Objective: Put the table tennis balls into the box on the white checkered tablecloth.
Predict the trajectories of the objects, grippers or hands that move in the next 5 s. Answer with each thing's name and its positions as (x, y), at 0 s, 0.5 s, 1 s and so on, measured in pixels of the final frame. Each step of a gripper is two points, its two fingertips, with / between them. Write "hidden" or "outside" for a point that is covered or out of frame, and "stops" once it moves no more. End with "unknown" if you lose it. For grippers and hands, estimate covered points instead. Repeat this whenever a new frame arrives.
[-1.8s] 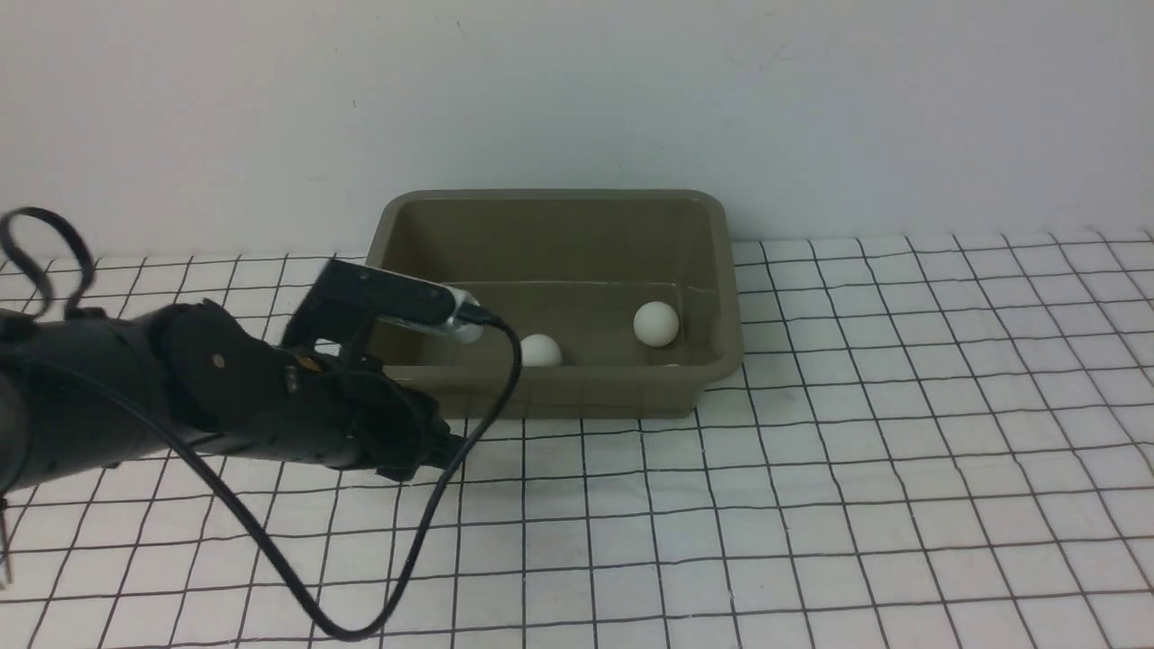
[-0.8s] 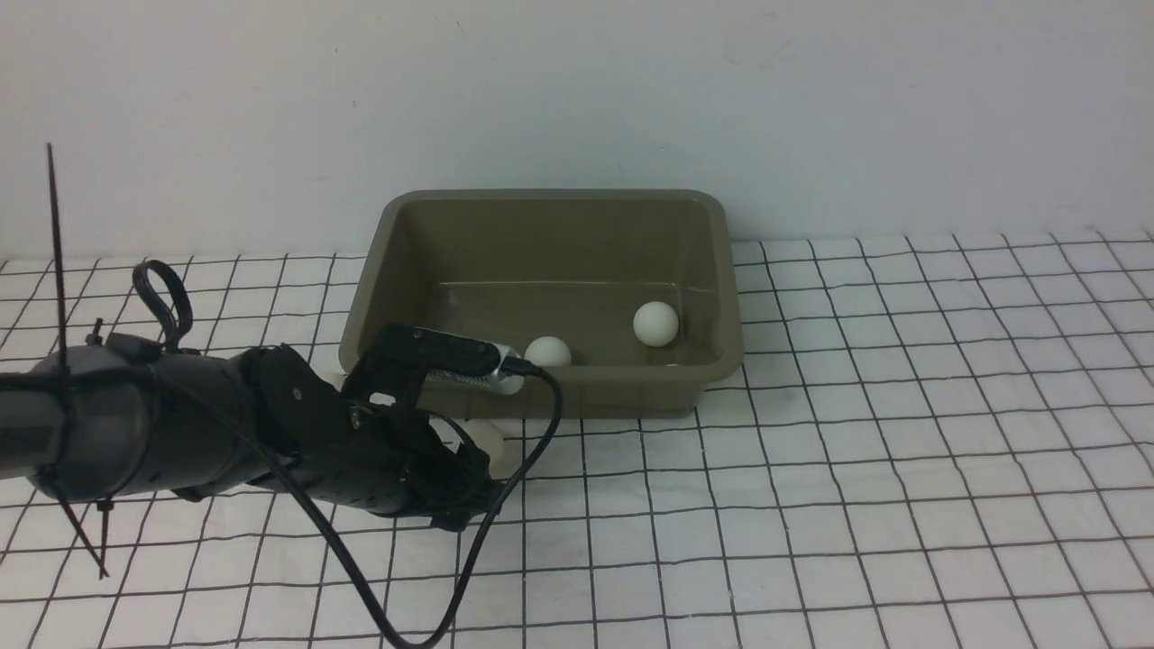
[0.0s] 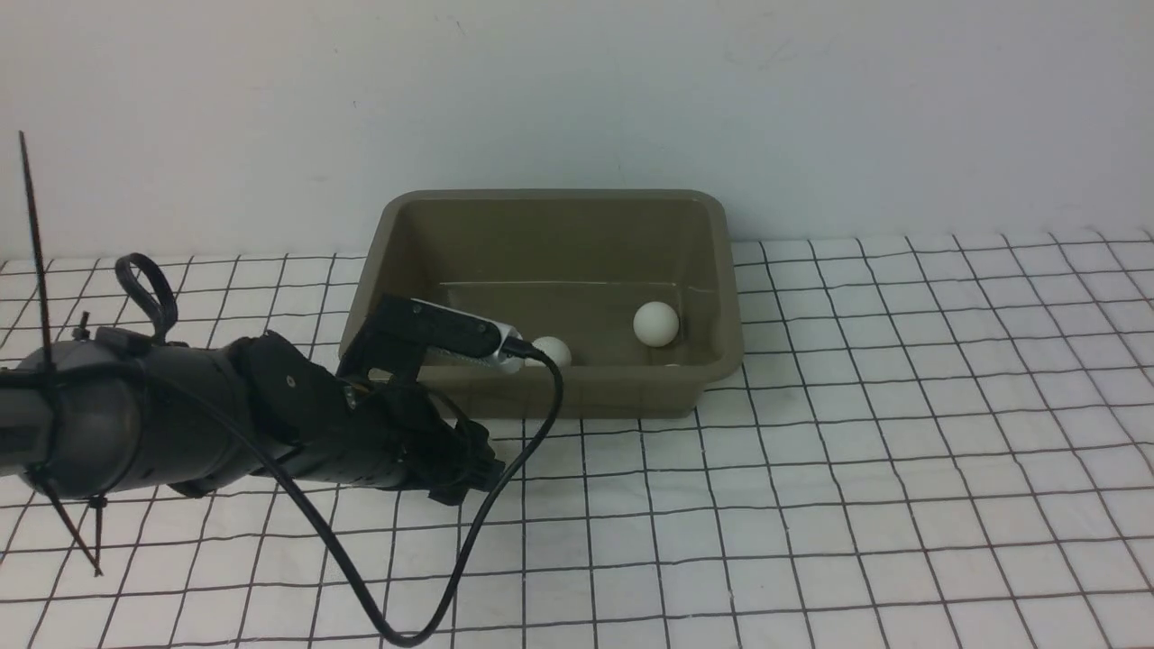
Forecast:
white table tennis ball: hidden hidden hidden hidden (468, 301) (436, 350) (444, 333) (446, 332) (443, 343) stops
white table tennis ball: (548, 359) (548, 359) (548, 359) (548, 359) (566, 357) (641, 347) (652, 341) stops
robot's left gripper: (435, 448)/(489, 467) (454, 432)/(507, 451) (462, 456)/(501, 470) (480, 383)/(522, 401) (474, 274)/(519, 304) (395, 294)/(443, 315) (259, 355)/(316, 374) (316, 414)/(358, 441) (328, 423)/(376, 450) (347, 425)/(390, 456) (363, 435)/(393, 456)

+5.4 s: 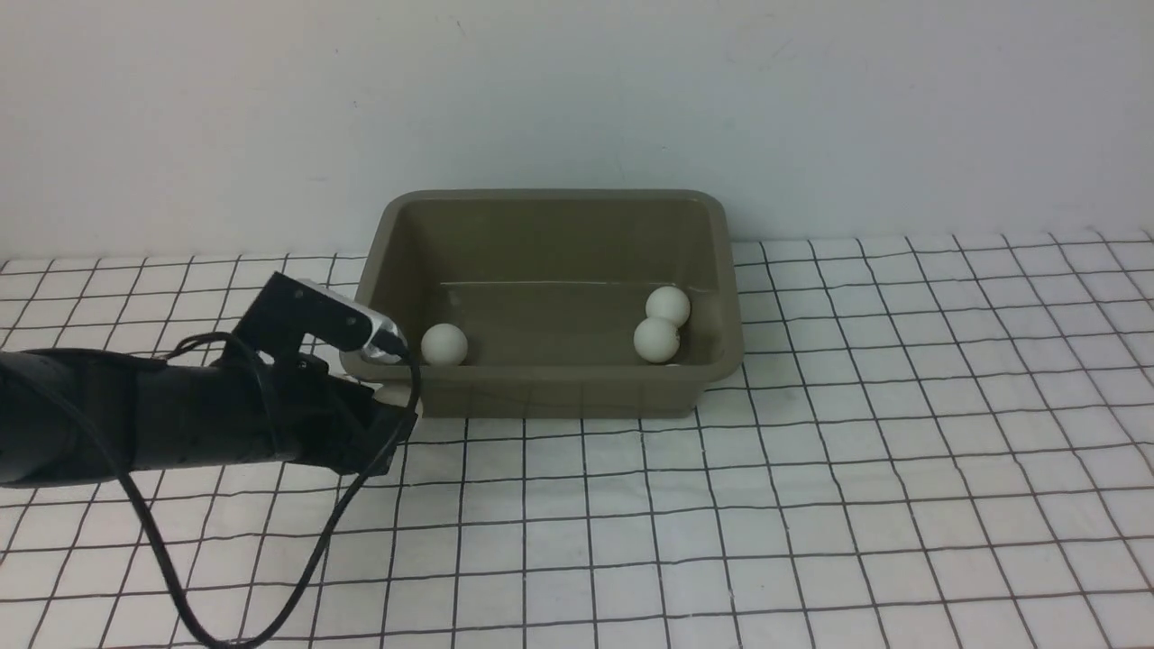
white table tennis ball: hidden (440, 351) (483, 311) (558, 377) (609, 379) (584, 377) (579, 377) (587, 377) (594, 377) stops
white table tennis ball: hidden hidden (328, 397) (328, 397) (328, 397) (328, 397) (328, 393) (312, 327) (327, 271) (452, 279) (510, 350)
robot's left gripper: (402, 409)/(432, 429) (426, 275)/(454, 301) (421, 254)/(460, 282) (359, 239)/(405, 269) (271, 373)/(312, 402) (289, 368)/(317, 404) (318, 373)/(342, 410) (304, 340)/(328, 370) (389, 227)/(412, 260) (396, 189)/(439, 232) (346, 74)/(403, 120)

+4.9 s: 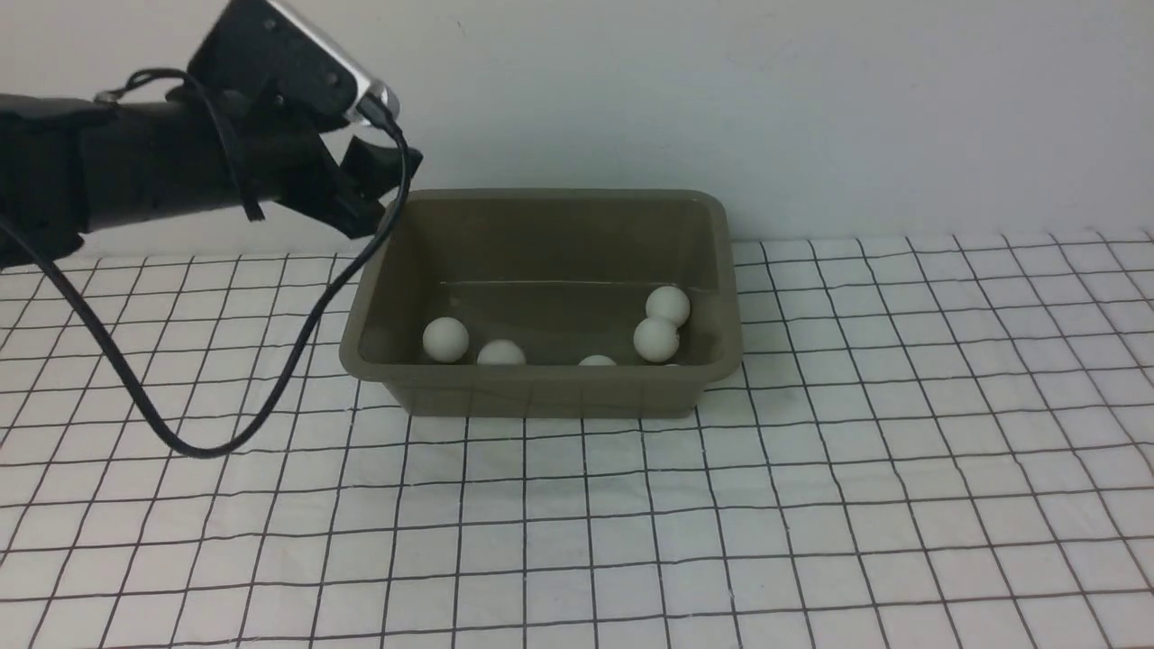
white table tennis ball: (501, 362) (543, 310) (586, 282) (624, 279) (634, 279) (619, 282) (593, 287) (589, 287) (590, 287) (603, 288) (607, 288)
robot's left gripper: (347, 74)/(403, 120) (343, 72)/(402, 116) (343, 72)/(401, 116) (346, 73)/(404, 116) (366, 85)/(422, 125) (357, 90)/(413, 133) (406, 59)/(460, 90) outside/(460, 37) (69, 130)/(167, 172) outside/(34, 555) outside

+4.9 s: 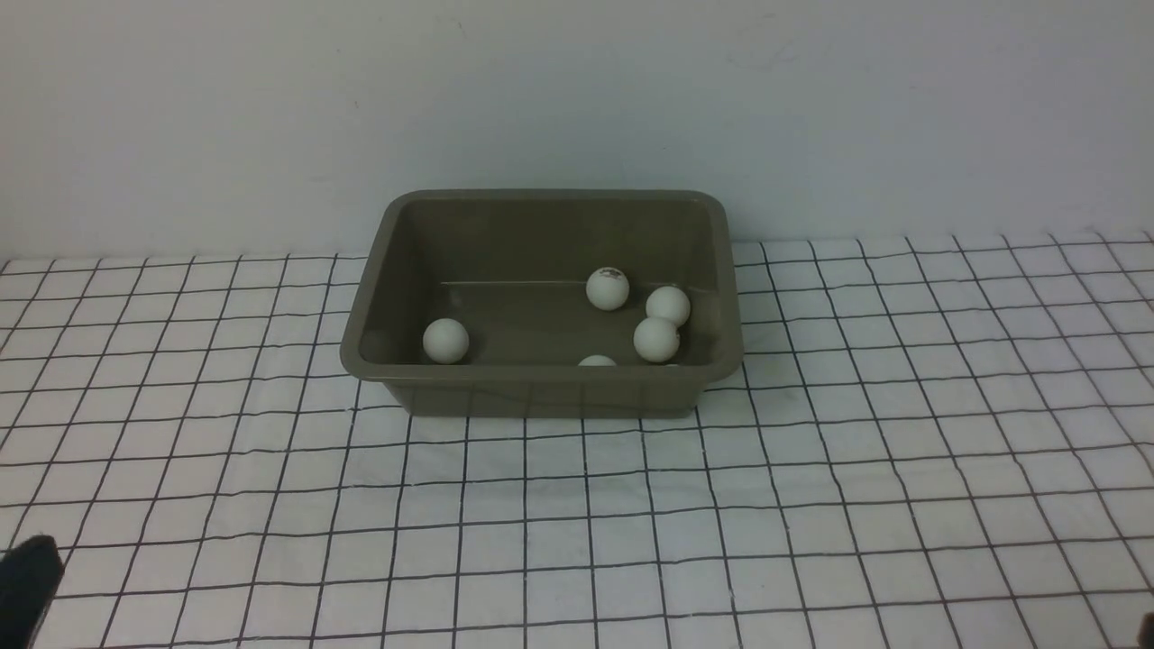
robot's left gripper: (32, 647)/outside outside outside outside outside outside stops
robot's right gripper: outside outside outside outside outside outside (1146, 642)/outside outside stops

